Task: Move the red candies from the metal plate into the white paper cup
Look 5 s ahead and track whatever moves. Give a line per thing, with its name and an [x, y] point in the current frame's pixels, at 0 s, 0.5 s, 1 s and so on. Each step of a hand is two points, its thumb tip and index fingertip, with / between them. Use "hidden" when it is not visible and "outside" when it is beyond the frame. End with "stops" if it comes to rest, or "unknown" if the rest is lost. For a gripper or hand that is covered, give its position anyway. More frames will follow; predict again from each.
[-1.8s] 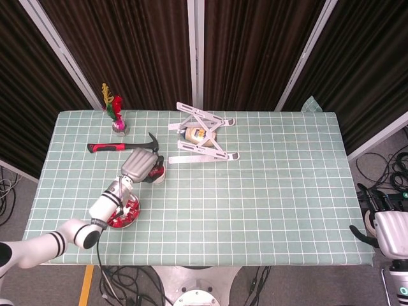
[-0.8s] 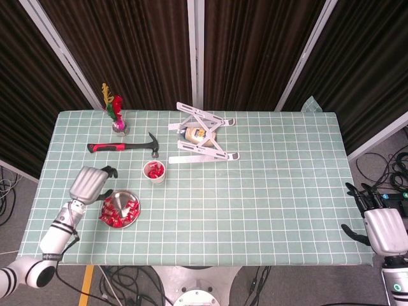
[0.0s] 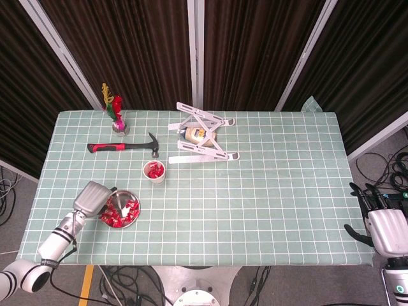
red wrapped candy: [108, 203] [109, 205] [110, 205] [117, 193] [139, 171] [152, 168] stops
left robot hand: [106, 207]/[116, 189] [108, 208]/[117, 192] [108, 208]/[115, 194] [116, 194]/[119, 187] [138, 175]/[141, 169] [152, 173]/[157, 167] [142, 175]/[150, 161] [117, 206]/[120, 194] [120, 224]/[124, 210] [126, 222]/[130, 210] [124, 219]/[127, 210]

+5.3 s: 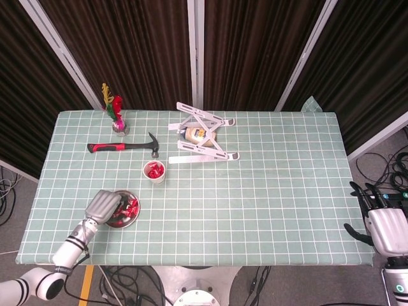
red wrapped candy: [126, 212] [140, 186] [149, 170] stops
red wrapped candy: [118, 222] [118, 221] [117, 221] [117, 221] [117, 221] [117, 221] [117, 221] [121, 219] [121, 217] [124, 205] [135, 180]
left robot hand: [122, 215]/[125, 208] [139, 190]/[141, 182] [149, 174]/[152, 167] [142, 176]/[147, 165] [128, 189]/[135, 173] [121, 211]/[126, 198] [112, 221]/[119, 206] [118, 222]/[123, 207] [117, 219]/[122, 209] [120, 207]/[124, 200] [133, 182]/[134, 176]

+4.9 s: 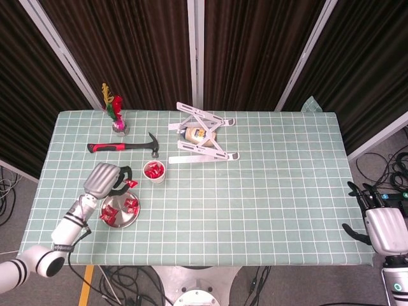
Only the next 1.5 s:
red wrapped candy: [131, 183] [154, 168] stops
left robot hand: [128, 185]/[129, 179] [151, 171]/[154, 164] [149, 173]/[157, 162] [108, 168]/[115, 149]
right robot hand: [342, 224]/[348, 182] [342, 225]/[347, 183] [343, 225]/[348, 183] [349, 223]/[357, 181]

